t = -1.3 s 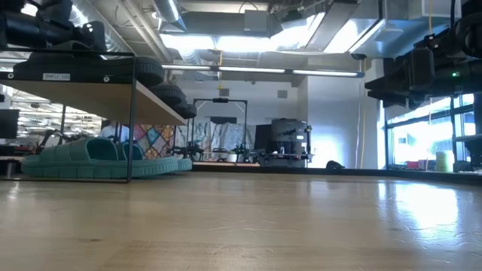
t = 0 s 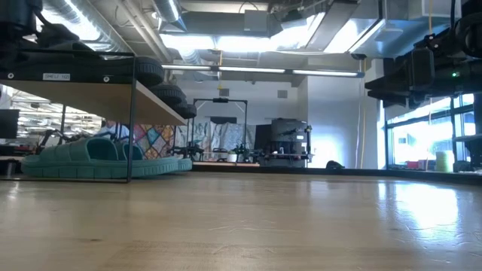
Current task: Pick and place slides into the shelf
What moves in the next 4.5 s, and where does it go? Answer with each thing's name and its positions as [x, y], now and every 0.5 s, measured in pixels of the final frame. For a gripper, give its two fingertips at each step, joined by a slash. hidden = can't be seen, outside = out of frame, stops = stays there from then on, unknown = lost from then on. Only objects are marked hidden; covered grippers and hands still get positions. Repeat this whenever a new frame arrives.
robot's left gripper: [94, 75]/[94, 75] [82, 74]/[82, 74] [71, 67]/[71, 67] [71, 76]/[71, 76] stops

